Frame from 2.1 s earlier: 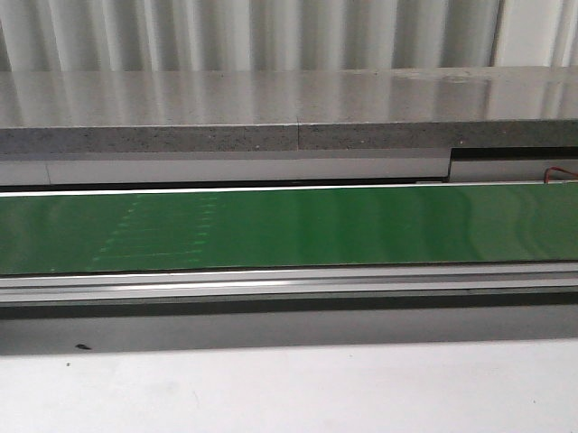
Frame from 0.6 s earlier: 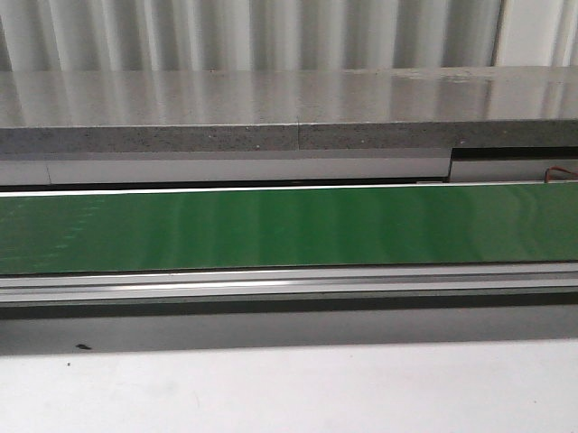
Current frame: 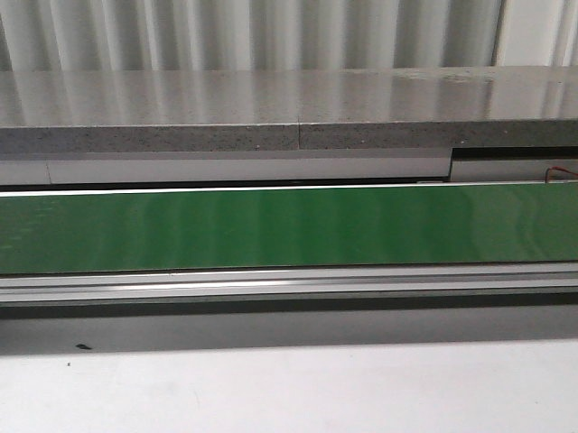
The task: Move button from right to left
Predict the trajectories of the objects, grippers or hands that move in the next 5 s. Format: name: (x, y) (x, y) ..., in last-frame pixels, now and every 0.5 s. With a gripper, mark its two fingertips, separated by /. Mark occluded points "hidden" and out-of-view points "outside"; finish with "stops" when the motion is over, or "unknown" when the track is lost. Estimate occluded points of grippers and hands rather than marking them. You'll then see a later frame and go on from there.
yellow push button switch: hidden hidden hidden hidden hidden hidden hidden hidden (576, 184) (568, 193) (540, 200)

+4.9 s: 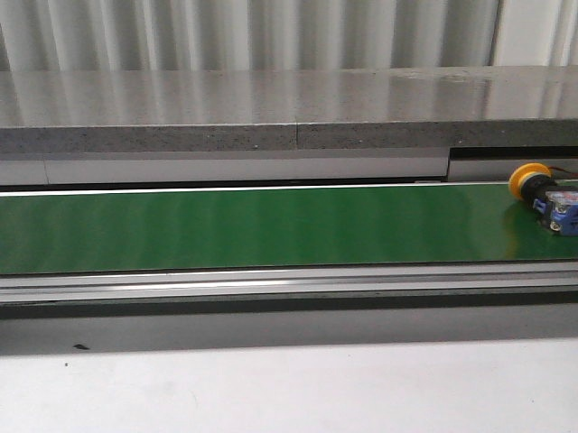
yellow push button switch: (548, 199) (508, 201) (467, 202) (426, 203) (384, 204) (342, 205) (299, 206) (257, 208) (214, 209) (170, 210) (135, 211)
robot's left gripper: outside outside outside outside outside outside outside outside (22, 185)/(100, 150) (105, 218)/(186, 201) (102, 259)/(181, 251)

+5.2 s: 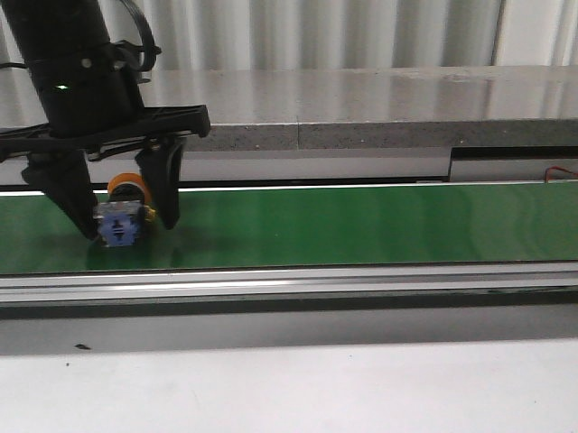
yellow push button switch: (124, 211) (115, 195) (4, 88) hidden hidden hidden hidden hidden hidden hidden hidden
robot's left gripper: (110, 266)/(171, 261) (104, 245)/(139, 244) outside outside outside outside outside outside outside outside outside

